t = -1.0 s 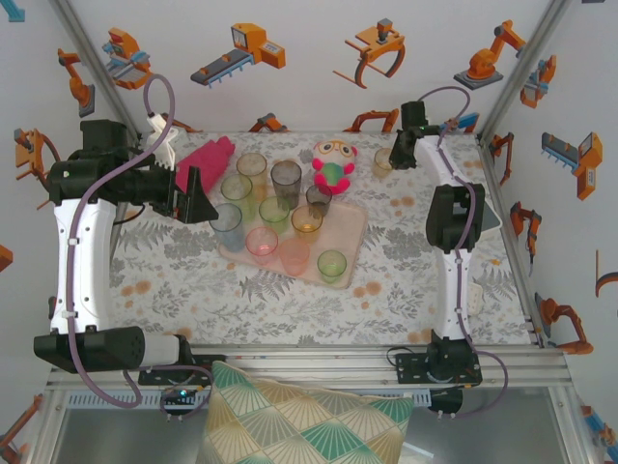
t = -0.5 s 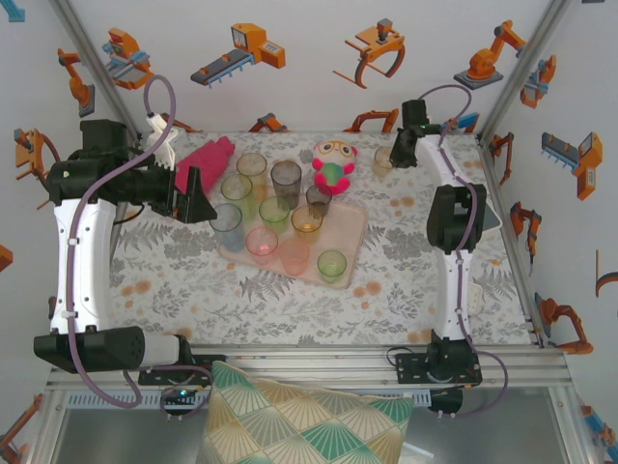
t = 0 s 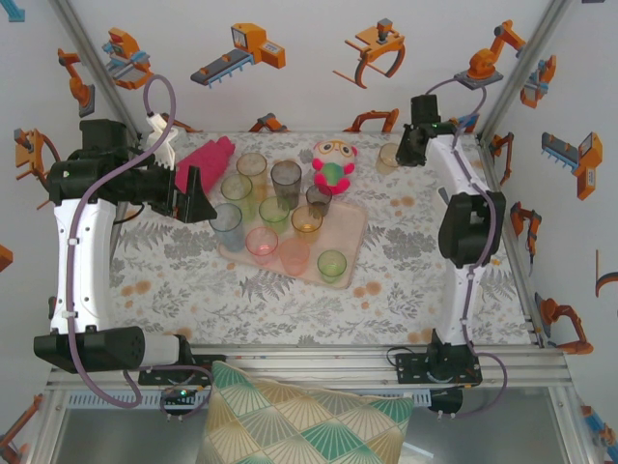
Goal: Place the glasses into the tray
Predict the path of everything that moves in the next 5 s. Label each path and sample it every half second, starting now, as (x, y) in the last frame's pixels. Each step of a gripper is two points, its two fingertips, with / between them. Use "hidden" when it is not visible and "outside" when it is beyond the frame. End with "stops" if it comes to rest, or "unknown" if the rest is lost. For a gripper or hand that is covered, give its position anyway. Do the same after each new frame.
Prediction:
small pale amber glass: (389, 159) (371, 182) (352, 214) (345, 226) (344, 230) (344, 233) stops
robot's right gripper: (406, 150)/(409, 151) (390, 167)/(393, 168) (364, 202)/(367, 202) (358, 211)/(361, 211) (357, 217)/(359, 217) (356, 219)/(359, 219) (353, 220)/(361, 220) (351, 211)/(365, 211) (368, 228)/(377, 230) (358, 253)/(367, 256) (357, 254)/(364, 257)

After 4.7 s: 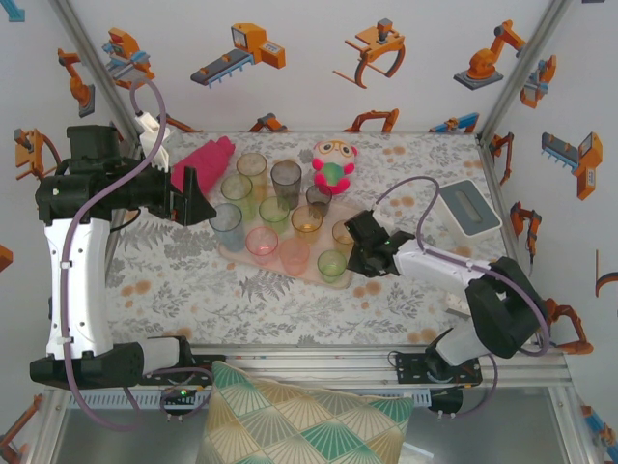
small pale amber glass: (346, 236) (346, 236) (346, 236) (346, 236) (349, 233) (358, 231) (367, 231) stops
pale pink tray: (293, 232) (293, 232) (293, 232) (293, 232) (295, 232) (303, 231) (311, 232) stops
tall blue glass: (228, 227) (228, 227) (228, 227) (228, 227) (231, 228) (240, 230) (250, 231) stops
tall green glass: (238, 196) (238, 196) (238, 196) (238, 196) (241, 197) (248, 199) (257, 200) stops
tall amber glass: (253, 175) (253, 175) (253, 175) (253, 175) (254, 175) (261, 177) (268, 178) stops
tall dark grey glass: (287, 184) (287, 184) (287, 184) (287, 184) (288, 183) (295, 183) (303, 184) stops
small dark grey glass: (319, 200) (319, 200) (319, 200) (319, 200) (321, 199) (327, 198) (335, 197) stops
small green glass: (275, 215) (275, 215) (275, 215) (275, 215) (278, 214) (285, 214) (295, 215) stops
small deep amber glass: (307, 223) (307, 223) (307, 223) (307, 223) (310, 222) (318, 221) (327, 221) stops
small pink glass: (262, 245) (262, 245) (262, 245) (262, 245) (267, 245) (277, 246) (287, 247) stops
frosted salmon glass: (295, 256) (295, 256) (295, 256) (295, 256) (299, 255) (310, 254) (320, 255) stops
small green glass: (331, 266) (331, 266) (331, 266) (331, 266) (337, 263) (348, 261) (357, 261) stops
robot's left gripper: (187, 182)/(215, 194) (187, 182)/(215, 194) (187, 183)/(215, 195) (186, 183)/(214, 195) (186, 183)/(214, 195) (186, 183)/(214, 195) (184, 182)/(213, 195) (183, 183)/(212, 195) (167, 177)/(201, 181) (165, 218)/(196, 211) (174, 229)/(204, 225)
robot's right gripper: (356, 254)/(365, 257) (356, 255)/(363, 258) (357, 258)/(361, 259) (359, 258)/(360, 258) (363, 256)/(363, 256) (375, 251)/(375, 251) (386, 252)/(386, 252) (384, 251)/(393, 254) (395, 242)/(414, 249) (410, 199)/(445, 206) (418, 217)/(453, 220)

